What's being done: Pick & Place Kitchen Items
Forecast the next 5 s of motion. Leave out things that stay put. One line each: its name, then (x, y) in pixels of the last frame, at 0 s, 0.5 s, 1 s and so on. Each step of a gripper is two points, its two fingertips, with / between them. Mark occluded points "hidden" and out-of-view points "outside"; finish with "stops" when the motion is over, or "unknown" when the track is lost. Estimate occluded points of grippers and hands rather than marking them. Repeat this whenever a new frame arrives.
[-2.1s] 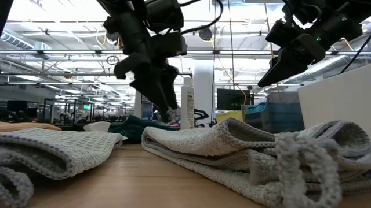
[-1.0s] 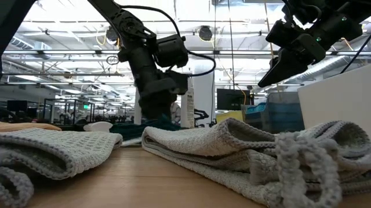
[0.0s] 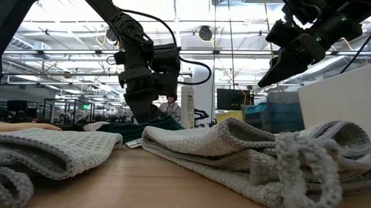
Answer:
dark teal cloth: (142, 131) (141, 131) (141, 129) (156, 115) (181, 97) (185, 98) (186, 98) (191, 95) (208, 86) (220, 90) (230, 98)
robot's left gripper: (144, 138)/(140, 129) (140, 141)/(135, 133) (137, 146)/(136, 145) (151, 122)/(150, 122) (179, 75)/(179, 75) (179, 78)/(179, 78) (179, 79)/(179, 79) (182, 77)/(182, 77) (184, 56)/(188, 55) (179, 39)/(185, 33) (180, 41)/(185, 36)
robot's right gripper: (263, 83)/(260, 85) (263, 83)/(260, 85) (263, 83)/(260, 85) (262, 83)/(260, 85) (241, 51)/(240, 57) (211, 44)/(211, 54) (193, 77)/(195, 82) (195, 82)/(195, 83) (207, 75)/(207, 75) (233, 57)/(233, 57) (247, 82)/(247, 82)

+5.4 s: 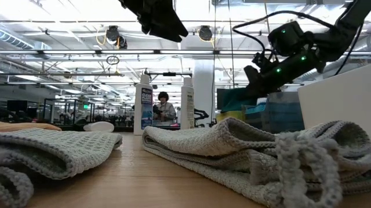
dark teal cloth: (239, 103) (257, 114) hidden hidden hidden hidden hidden hidden hidden hidden hidden
robot's left gripper: (182, 39)/(187, 33) (182, 39)/(187, 33) (182, 39)/(187, 33) (182, 39)/(187, 33) (182, 39)/(187, 33) (182, 39)/(187, 33) (182, 39)/(187, 33) (182, 39)/(187, 33) (182, 40)/(188, 32) (163, 67)/(168, 54) (153, 136)/(156, 123)
robot's right gripper: (241, 96)/(241, 96) (250, 107)/(250, 107) (256, 113)/(258, 113) (253, 110)/(260, 108) (248, 99)/(257, 98) (251, 97)/(252, 97) (260, 119)/(260, 119) (254, 121)/(254, 121) (251, 110)/(251, 110) stops

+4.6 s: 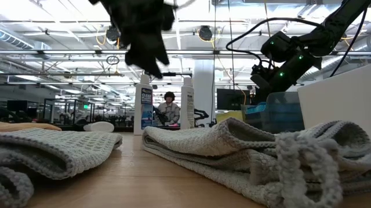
gray waffle towel: (261, 158) (261, 158) (260, 158) (254, 154) (231, 127) (209, 101) (206, 97) (208, 101) (208, 102) (209, 102) (210, 70)
robot's left gripper: (162, 78)/(168, 65) (153, 145)/(156, 129) (157, 155)/(157, 134) (157, 150)/(157, 149) (174, 76)/(174, 76) (186, 59)/(186, 59) (188, 65)/(188, 66) (188, 70)/(188, 70) (188, 70)/(188, 70) (193, 66)/(194, 67) (191, 36)/(191, 35)
robot's right gripper: (251, 109)/(251, 109) (250, 109)/(250, 109) (249, 109)/(249, 109) (249, 109)/(249, 109) (247, 107)/(247, 107) (236, 82)/(236, 82) (219, 37)/(218, 45) (206, 43)/(205, 52) (202, 64)/(201, 70) (203, 70)/(203, 70) (212, 41)/(212, 41)

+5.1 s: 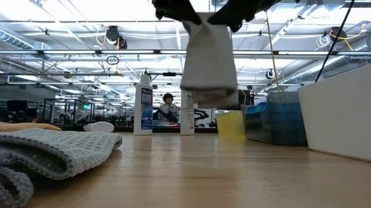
gray waffle towel: (210, 62) (220, 64) (230, 67) (236, 70) (243, 76) (255, 88) (254, 105) (254, 115) hidden hidden hidden
robot's left gripper: (191, 30)/(191, 29) (194, 17)/(195, 16) (200, 14)/(201, 12) (186, 4)/outside (170, 11)/outside (171, 13)/(173, 1) (171, 22)/(173, 11) stops
robot's right gripper: (216, 33)/(216, 34) (225, 30)/(225, 30) (224, 30)/(224, 30) (227, 25)/(227, 25) (239, 48)/(239, 48) (251, 59)/(251, 59) (248, 86)/(248, 86) (243, 100)/(243, 100) (251, 110)/(251, 110) (253, 107)/(256, 105) (257, 96)/(260, 96)

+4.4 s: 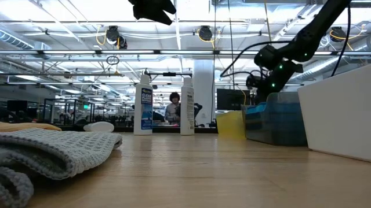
gray waffle towel: (52, 155) (52, 155) (52, 155) (52, 155) (52, 155) (52, 155) (52, 155) (52, 155) (53, 155) (58, 154) (64, 154)
orange cloth: (23, 129) (23, 129) (23, 129) (23, 129) (23, 129) (23, 129) (23, 129) (23, 129) (29, 129) (59, 129) (84, 129)
robot's left gripper: (171, 22)/(175, 11) (171, 22)/(175, 12) (171, 22)/(175, 13) (171, 22)/(175, 13) (171, 22)/(175, 13) (171, 22)/(175, 12) (148, 18)/(148, 2) (60, 67)/(61, 66) outside (94, 125)/(93, 116) (131, 89)/(125, 80)
robot's right gripper: (254, 111)/(255, 109) (257, 95)/(262, 96) (276, 117)/(277, 116) (272, 103)/(272, 103) (267, 125)/(267, 125) (262, 103)/(262, 103) (250, 69)/(250, 69) (249, 61)/(249, 61) stops

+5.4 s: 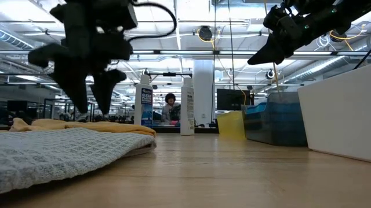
gray waffle towel: (64, 154) (78, 153) (82, 153) stops
orange cloth: (84, 129) (91, 128) (100, 128) (105, 128) (105, 128) (105, 128) (105, 127) (134, 116) (171, 99) (190, 94) (194, 95)
robot's left gripper: (107, 113)/(88, 112) (97, 145)/(95, 148) (110, 137)/(113, 137) (125, 100)/(123, 99) (120, 126)/(120, 120) (106, 139)/(105, 130) (108, 141)/(108, 138) (129, 124)/(129, 124) (167, 61)/(167, 62) (177, 59)/(177, 59) (180, 62)/(180, 63)
robot's right gripper: (249, 62)/(249, 62) (249, 61)/(249, 61) (249, 61)/(249, 61) (249, 61)/(249, 61) (249, 61)/(249, 61) (249, 61)/(249, 61) (249, 61)/(249, 61) (249, 61)/(249, 61) (248, 59)/(248, 59) (239, 38)/(239, 43) (213, 24)/(214, 33)

